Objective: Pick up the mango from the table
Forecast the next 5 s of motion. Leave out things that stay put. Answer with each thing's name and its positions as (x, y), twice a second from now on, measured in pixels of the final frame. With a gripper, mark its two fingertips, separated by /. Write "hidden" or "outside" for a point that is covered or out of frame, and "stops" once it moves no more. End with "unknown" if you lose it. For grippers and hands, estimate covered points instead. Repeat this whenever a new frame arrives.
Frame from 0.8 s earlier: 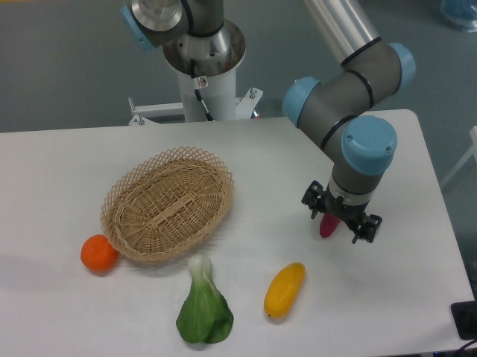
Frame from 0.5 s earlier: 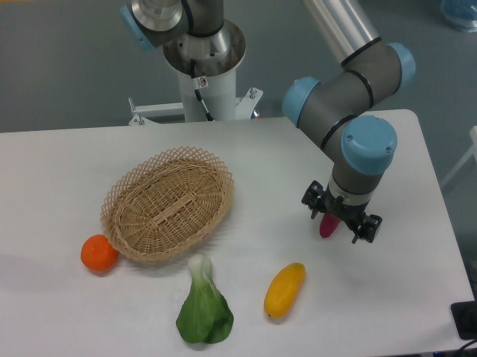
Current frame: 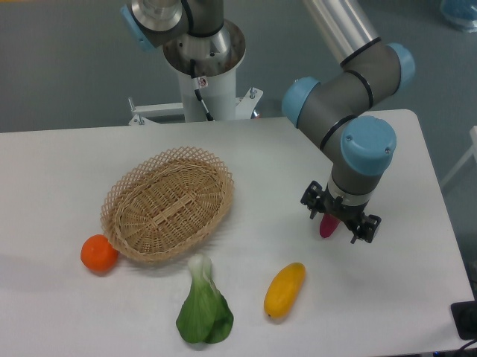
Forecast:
yellow mango: (285, 290) (285, 290) (285, 290) (285, 290) (285, 290) (285, 290) (285, 290) (283, 290) (283, 288) (290, 279) (311, 254)
gripper: (352, 239)/(315, 216) (348, 244)/(311, 222) (337, 252)/(300, 231) (329, 274)/(290, 255) (313, 282)/(274, 263) (311, 296)/(272, 277) (303, 304)/(265, 285) (300, 307)/(262, 289) (287, 304)/(267, 294) (291, 293)/(277, 287) (314, 274)/(298, 268)

